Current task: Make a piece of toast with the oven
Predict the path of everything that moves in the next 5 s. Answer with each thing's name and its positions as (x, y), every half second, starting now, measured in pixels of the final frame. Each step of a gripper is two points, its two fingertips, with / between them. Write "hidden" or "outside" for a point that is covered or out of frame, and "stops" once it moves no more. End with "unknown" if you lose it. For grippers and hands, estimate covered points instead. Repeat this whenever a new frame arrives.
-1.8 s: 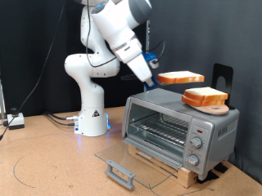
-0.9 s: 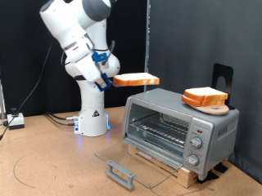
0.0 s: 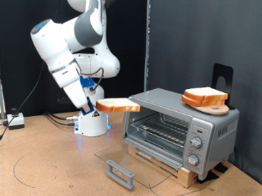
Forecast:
slice of bread: (118, 105) (114, 128) (129, 131) (138, 131) (147, 131) (150, 129) (151, 128) (153, 125) (158, 124) stops
black fork with blue grip block: (88, 105) (85, 126) (102, 132) (112, 131) (122, 130) (124, 128) (124, 126) (127, 124) (132, 123) (131, 124) (110, 126)
gripper: (88, 109)/(87, 105) (84, 132)/(83, 126) (100, 137)/(97, 132) (116, 136)/(112, 131) (125, 134)/(121, 130) (122, 136)/(117, 133) (120, 135)/(115, 132) (128, 128)/(123, 125) (139, 125)/(133, 122) (134, 128)/(128, 125) (112, 131)/(108, 127)

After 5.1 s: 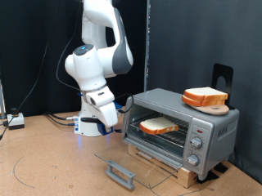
black fork with blue grip block: (106, 126) (96, 124) (106, 110) (116, 98) (127, 86) (141, 82) (153, 80) (154, 83) (159, 85) (163, 88) (164, 90)
gripper: (108, 130)/(104, 127) (97, 128)/(94, 123) (107, 116)/(103, 114) (113, 97)/(108, 95) (129, 88)/(124, 87) (145, 83)/(138, 82) (158, 83)/(151, 82) (157, 86)/(150, 84) (164, 86)/(158, 84) (165, 88)/(159, 86) (170, 90)/(161, 87)

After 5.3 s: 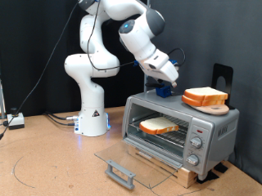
gripper: (173, 86)/(162, 82) (171, 76)/(160, 74) (153, 79)/(145, 76) (133, 83)/(128, 79) (119, 87)/(115, 83) (111, 86)/(119, 75) (110, 86)/(118, 69) (102, 90)/(111, 71) (89, 101)/(99, 80) (77, 110)/(86, 89) (78, 110)/(85, 88)

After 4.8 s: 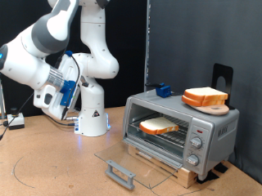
glass oven door with handle: (137, 163) (137, 163) (137, 163) (137, 163) (137, 163) (137, 163) (137, 163) (137, 163) (137, 158) (140, 147) (147, 138)
gripper: (78, 109)/(87, 88) (76, 122)/(83, 99) (85, 127)/(90, 104) (85, 135)/(92, 113) (85, 144)/(91, 122) (84, 150)/(91, 128) (85, 160)/(93, 140) (96, 159)/(102, 139) (106, 151)/(110, 130) (111, 130)/(110, 109) (121, 117)/(119, 96)

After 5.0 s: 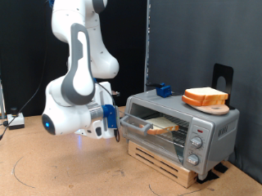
glass oven door with handle: (147, 138) (156, 132) stops
gripper: (121, 117)/(119, 96) (133, 110)/(131, 89) (131, 109)/(131, 89) (113, 116)/(116, 96) (111, 120)/(114, 98) (114, 129)/(117, 106) (122, 134)/(125, 111) (130, 139)/(133, 115) (141, 151)/(147, 127) (151, 155)/(156, 131) (167, 160)/(172, 135)

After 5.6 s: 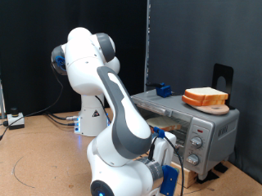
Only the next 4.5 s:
gripper: (170, 174)/(176, 150) (170, 177)/(173, 153) (175, 176)/(179, 152) (181, 175)/(185, 152) (187, 173)/(191, 151) (189, 166)/(191, 154) (190, 161)/(190, 159) stops

